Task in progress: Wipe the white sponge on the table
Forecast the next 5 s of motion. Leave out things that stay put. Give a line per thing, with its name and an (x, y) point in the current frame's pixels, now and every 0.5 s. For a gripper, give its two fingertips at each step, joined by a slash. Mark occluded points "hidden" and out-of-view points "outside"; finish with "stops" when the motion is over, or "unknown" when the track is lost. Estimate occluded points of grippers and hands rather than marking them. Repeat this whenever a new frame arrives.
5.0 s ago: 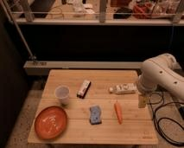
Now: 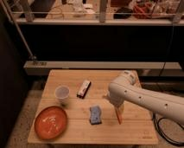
robot's right gripper: (120, 114)/(104, 99) (119, 114)/(102, 100) (118, 114)/(101, 102) (117, 115)/(99, 104) (117, 115)/(98, 107) (116, 116)/(97, 109) (114, 117)/(95, 111) (112, 117)/(93, 112) (110, 118)/(91, 113) (104, 118)/(96, 115) (101, 117)/(99, 116)

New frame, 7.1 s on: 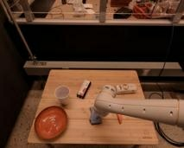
blue sponge: (95, 115) (95, 115) (95, 115) (95, 115) (95, 115) (95, 115) (95, 115) (95, 115) (95, 115) (96, 113) (96, 110)
robot's right gripper: (100, 116)/(98, 115) (102, 115)/(94, 112) (105, 115)/(86, 109) (105, 116)/(85, 113) (106, 119)/(86, 116) (107, 119)/(88, 116) (106, 118)/(87, 115) (100, 119)/(89, 117) (99, 120)/(88, 118) (97, 116)/(87, 114) (97, 111)/(87, 109)

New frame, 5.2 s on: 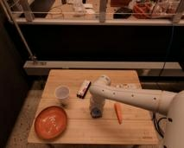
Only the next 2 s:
blue sponge: (97, 109) (95, 116) (94, 123) (89, 118) (90, 114)
robot's right gripper: (101, 112)/(90, 110) (106, 121)/(95, 119) (101, 128)/(88, 126) (94, 121)/(80, 120) (96, 112)/(84, 111)

